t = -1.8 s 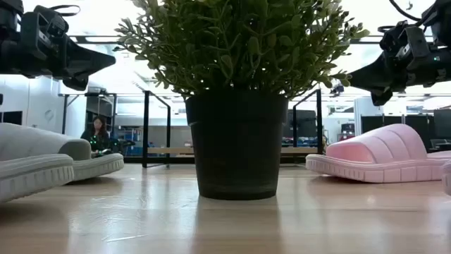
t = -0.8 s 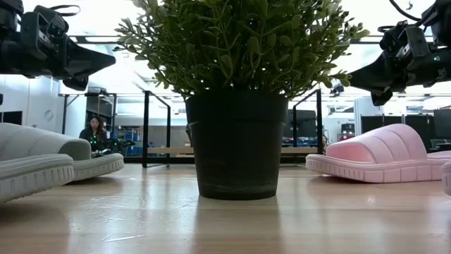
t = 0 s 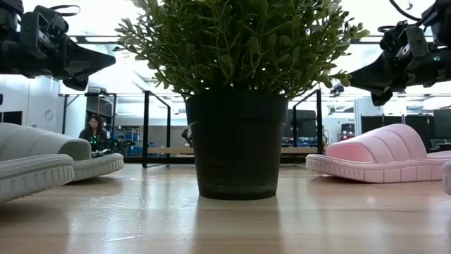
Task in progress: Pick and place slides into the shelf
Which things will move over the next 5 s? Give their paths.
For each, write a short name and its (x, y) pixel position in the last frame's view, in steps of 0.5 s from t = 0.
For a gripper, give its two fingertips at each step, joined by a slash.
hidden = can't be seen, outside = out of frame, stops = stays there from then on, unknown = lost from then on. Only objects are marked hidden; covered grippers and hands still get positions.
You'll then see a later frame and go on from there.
left gripper: (116, 59)/(116, 61) (116, 59)/(116, 61) (116, 59)/(116, 61) (116, 59)/(116, 61) (116, 59)/(116, 61) (116, 46)/(116, 49) (112, 30)/(112, 33) (113, 32)/(114, 36) outside outside outside
right gripper: (344, 76)/(344, 80) (344, 76)/(344, 80) (344, 76)/(344, 80) (344, 76)/(344, 80) (344, 76)/(344, 80) (343, 75)/(343, 79) (341, 73)/(342, 77) (340, 67)/(342, 71) outside outside outside

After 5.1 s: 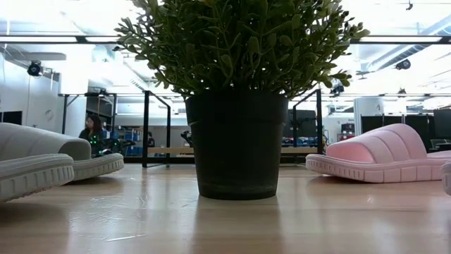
right gripper: outside outside outside outside (300, 11)/(324, 35) (311, 26)/(335, 52) (325, 42)/(348, 66) (350, 64)/(365, 87) (370, 92)/(385, 114) (370, 102)/(385, 125) (370, 110)/(385, 131)

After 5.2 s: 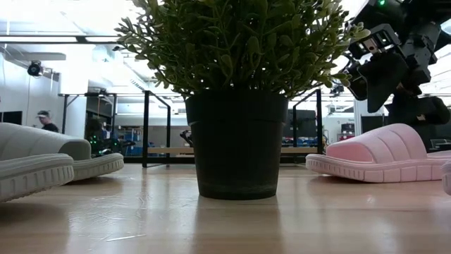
pink slide sandal: (384, 157) (381, 157) (378, 156) (377, 156) (378, 156) (369, 136) (355, 102) (340, 69) hidden hidden hidden
left gripper: outside outside outside outside outside outside outside (185, 6)/(176, 25) (192, 8)/(184, 29) (203, 11)/(196, 35) (212, 16)/(206, 42)
right gripper: (370, 113)/(385, 134) (358, 116)/(377, 136) (359, 124)/(373, 137) (363, 131)/(371, 137) (364, 133)/(372, 137) (357, 114)/(364, 118) (344, 82)/(350, 86) (331, 50)/(337, 54) (307, 30)/(313, 34) (282, 21)/(287, 25) (277, 20)/(281, 24)

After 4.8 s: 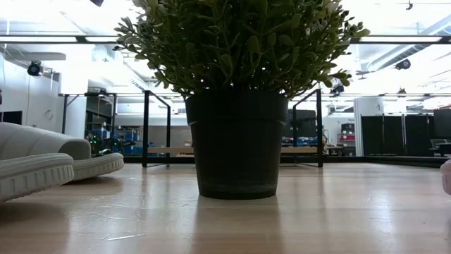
left gripper: (209, 14)/(202, 40) (216, 20)/(211, 46) (223, 23)/(217, 49) (228, 25)/(222, 51) (228, 28)/(223, 50) (228, 35)/(225, 46) (228, 36)/(225, 46) (227, 37)/(225, 46) (223, 39)/(221, 48) (213, 44)/(211, 53) (201, 53)/(199, 63)
right gripper: (278, 20)/(283, 24) (275, 20)/(280, 24) (275, 20)/(280, 24) (275, 20)/(280, 24) (275, 20)/(280, 24) (275, 20)/(280, 24) (274, 18)/(281, 26) (271, 14)/(283, 29) (269, 11)/(285, 31) (269, 10)/(285, 31) outside

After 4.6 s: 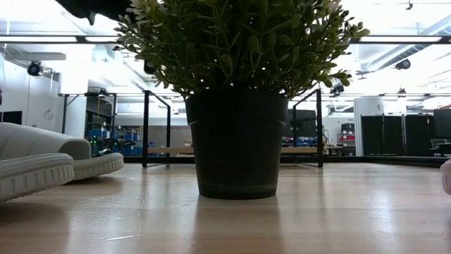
pink slide sandal: hidden hidden hidden hidden (189, 99) (192, 102) (197, 104) (195, 111) (190, 123) (186, 126) (182, 128)
left gripper: (211, 44)/(209, 54) (199, 55)/(196, 65) (186, 66)/(183, 76) (174, 80)/(172, 90) (165, 89)/(167, 102) (171, 92)/(177, 105) (176, 95)/(182, 108) (174, 101)/(179, 114) (171, 112)/(174, 124) (167, 119)/(170, 130) (163, 124)/(165, 135)

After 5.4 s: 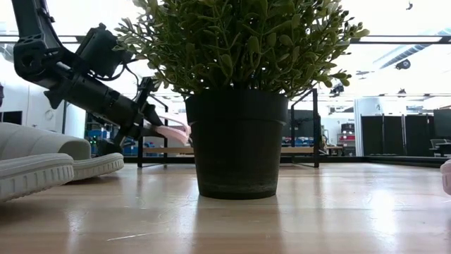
pink slide sandal: (180, 128) (178, 130) (175, 131) (174, 131) (174, 132) (172, 133) (169, 134) stops
left gripper: (163, 126)/(165, 137) (161, 128)/(164, 139) (163, 126)/(163, 141) (163, 128)/(159, 149) (163, 127)/(156, 146) (162, 124)/(153, 140) (163, 121)/(153, 136) (166, 120)/(153, 140) (168, 91)/(158, 118) (168, 50)/(165, 82) (169, 32)/(166, 64)

